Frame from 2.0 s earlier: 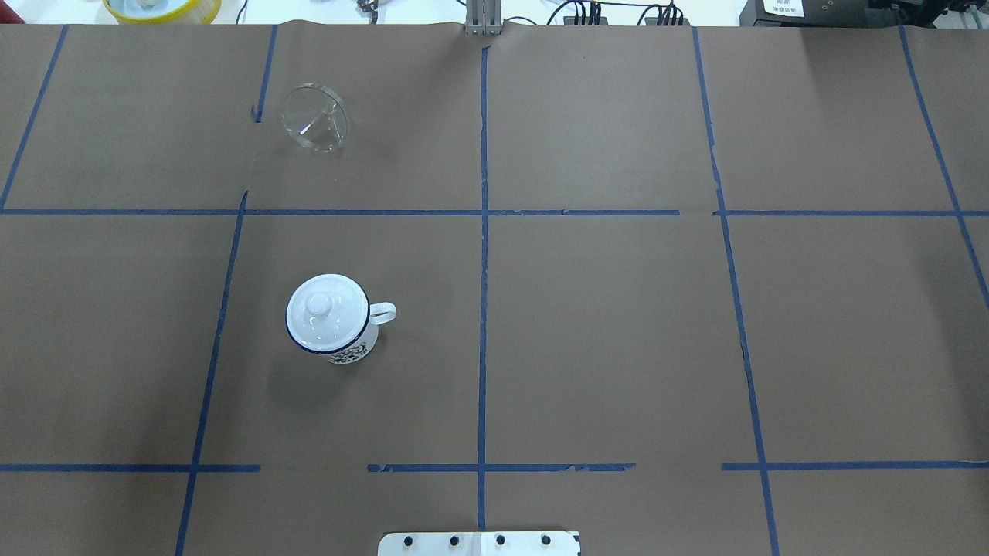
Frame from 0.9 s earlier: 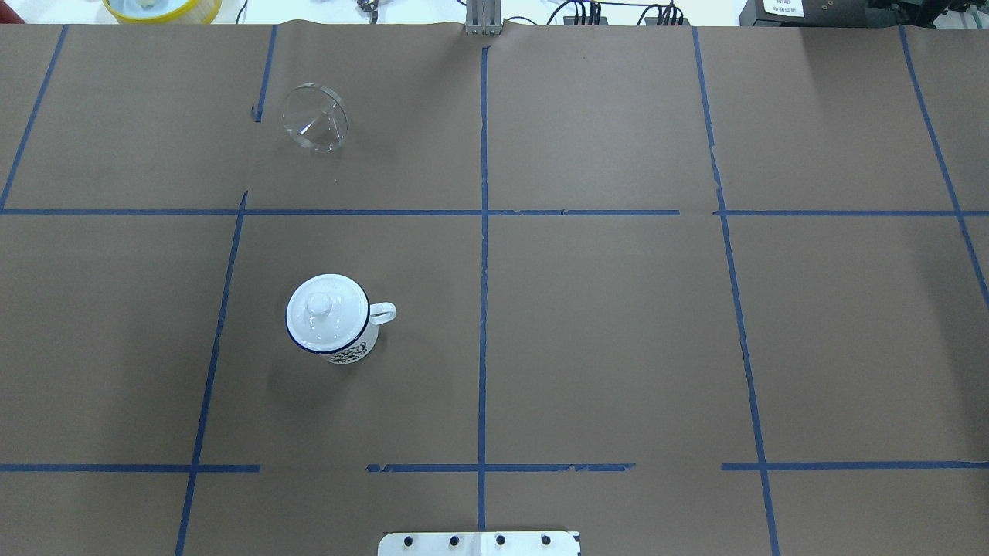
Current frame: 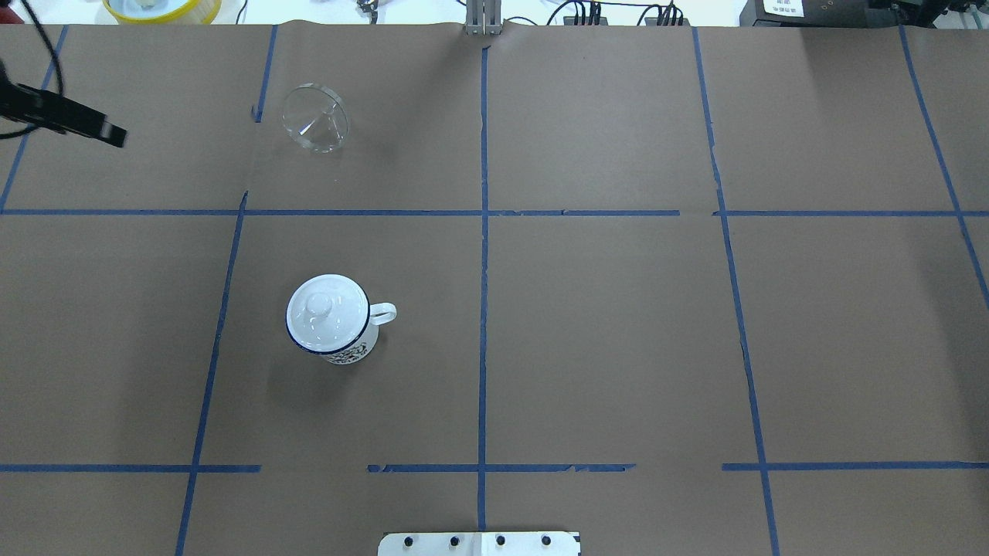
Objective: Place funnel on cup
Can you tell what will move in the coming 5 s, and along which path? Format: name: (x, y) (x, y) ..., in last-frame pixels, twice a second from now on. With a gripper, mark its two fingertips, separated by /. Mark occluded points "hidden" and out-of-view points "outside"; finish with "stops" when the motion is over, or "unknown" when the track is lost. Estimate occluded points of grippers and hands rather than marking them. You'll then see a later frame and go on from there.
white cup lid: (326, 312) (326, 312) (326, 312) (326, 312) (326, 312) (327, 312) (318, 307) (249, 307) (218, 328) (230, 353) (239, 360)
robot's left gripper: (68, 127)/(121, 140) (237, 234)/(302, 231) (292, 291)/(359, 285) (295, 294)/(356, 289) (296, 296)/(353, 291) (305, 297)/(344, 294) (303, 294)/(328, 292) (236, 279)/(262, 282) (189, 311)/(213, 314) (217, 344)/(238, 346) (223, 343)/(252, 346)

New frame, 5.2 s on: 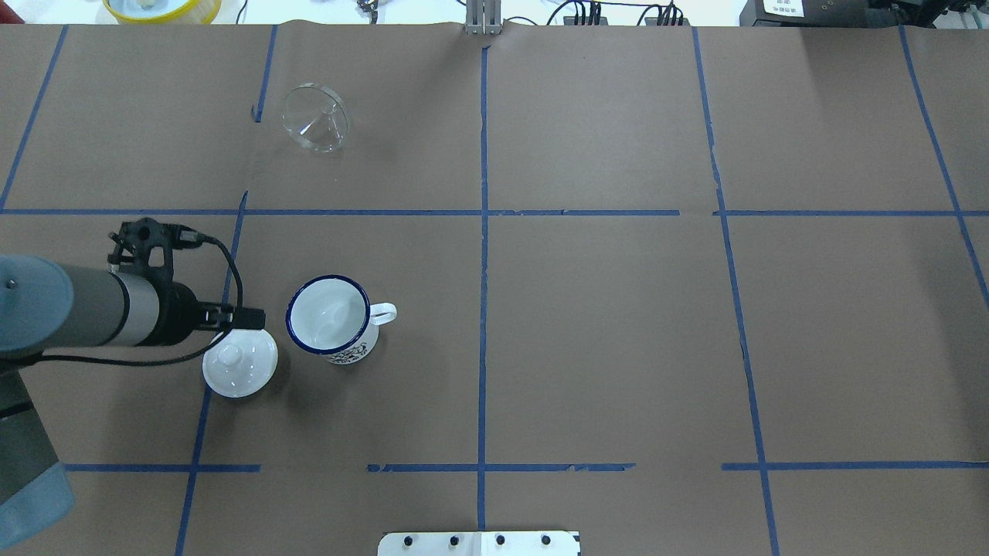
clear glass funnel: (314, 119) (314, 119) (314, 119) (314, 119) (314, 119) (314, 119) (315, 118) (319, 88) (328, 89) (318, 149) (293, 237)
robot's left gripper: (214, 317)/(260, 320) (231, 224)/(282, 196) (304, 173)/(332, 124) (313, 148)/(330, 98) (320, 123)/(333, 73) (315, 99)/(322, 63) (317, 86)/(319, 75) (324, 53)/(324, 51) (354, 29)/(355, 26) (342, 99)/(343, 96) (337, 224)/(340, 223)

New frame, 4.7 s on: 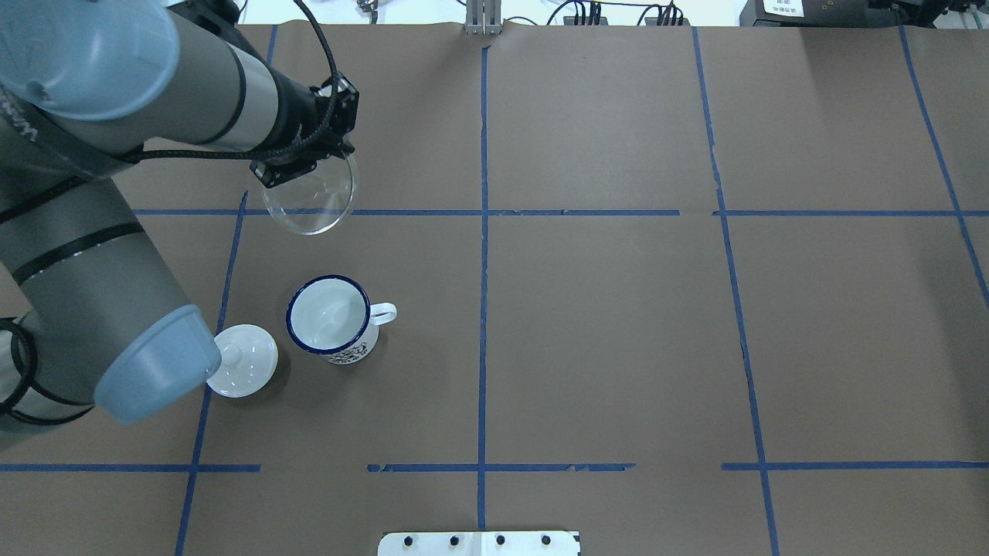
clear glass funnel: (307, 190) (286, 262) (305, 288) (316, 296) (319, 300) (319, 304) stops
robot's left gripper: (343, 151)/(345, 148) (332, 248)/(334, 246) (349, 278)/(352, 278) (357, 287)/(360, 286) (355, 290)/(358, 290) (360, 292)/(362, 292) (363, 299)/(366, 299) (344, 306)/(382, 304) (254, 240)/(321, 251) (26, 131)/(89, 163) outside

